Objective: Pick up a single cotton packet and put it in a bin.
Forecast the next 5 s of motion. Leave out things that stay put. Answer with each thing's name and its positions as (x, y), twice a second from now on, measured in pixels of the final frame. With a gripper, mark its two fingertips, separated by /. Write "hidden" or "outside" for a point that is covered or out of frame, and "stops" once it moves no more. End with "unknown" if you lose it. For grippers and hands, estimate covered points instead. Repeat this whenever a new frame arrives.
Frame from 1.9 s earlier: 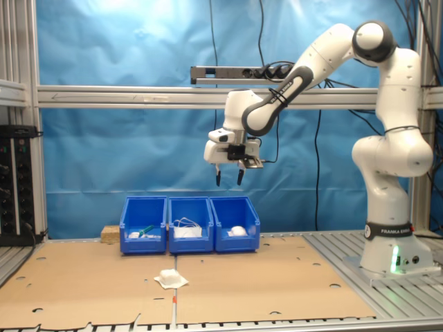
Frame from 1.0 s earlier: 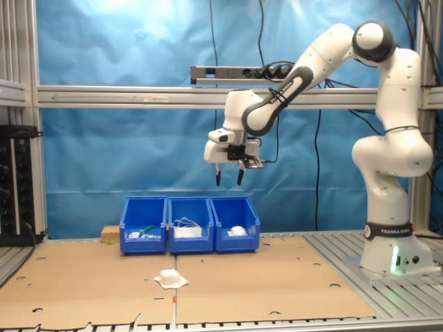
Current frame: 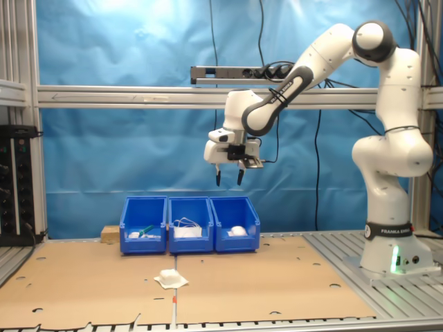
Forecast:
robot gripper: (218, 185)/(239, 185) (218, 185)/(239, 185) (218, 185)/(239, 185) (212, 185)/(232, 185) (205, 187)/(226, 187) (199, 191)/(222, 194) (194, 196)/(217, 200) (184, 204)/(208, 207) (173, 214)/(198, 214) (167, 234)/(192, 232) (161, 254)/(187, 250)

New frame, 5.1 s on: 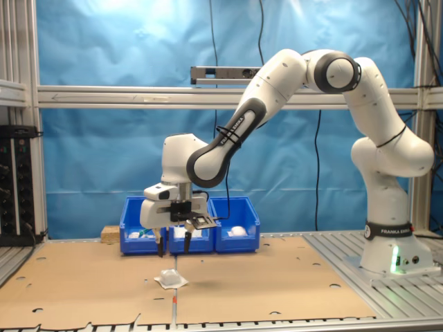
white cotton packet: (171, 279) (171, 279) (171, 279) (172, 279) (172, 279) (172, 279) (172, 279) (172, 279) (171, 274) (170, 270) (170, 268)
robot gripper: (161, 257)/(186, 254) (156, 268)/(183, 264) (154, 282)/(181, 277) (154, 283)/(181, 278) (153, 284)/(180, 278) (153, 284)/(180, 278) (153, 284)/(180, 278) (155, 283)/(178, 278) (161, 282)/(172, 279) (164, 282)/(168, 280) (165, 279)/(169, 277)

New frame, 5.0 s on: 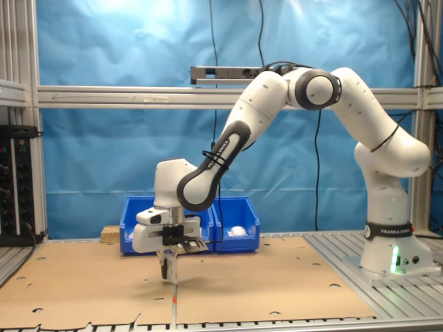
white cotton packet: (170, 268) (174, 238) (190, 213) (206, 187) (220, 172) (229, 173) (230, 175) (230, 175) (230, 185) (231, 208) (231, 232)
robot gripper: (165, 279)/(169, 277) (168, 250)/(172, 248) (185, 224)/(189, 222) (202, 198)/(205, 197) (216, 182)/(220, 181) (226, 182)/(229, 181) (227, 184)/(230, 183) (226, 184)/(230, 183) (224, 184)/(231, 183) (221, 185)/(234, 182) (217, 185)/(237, 181)

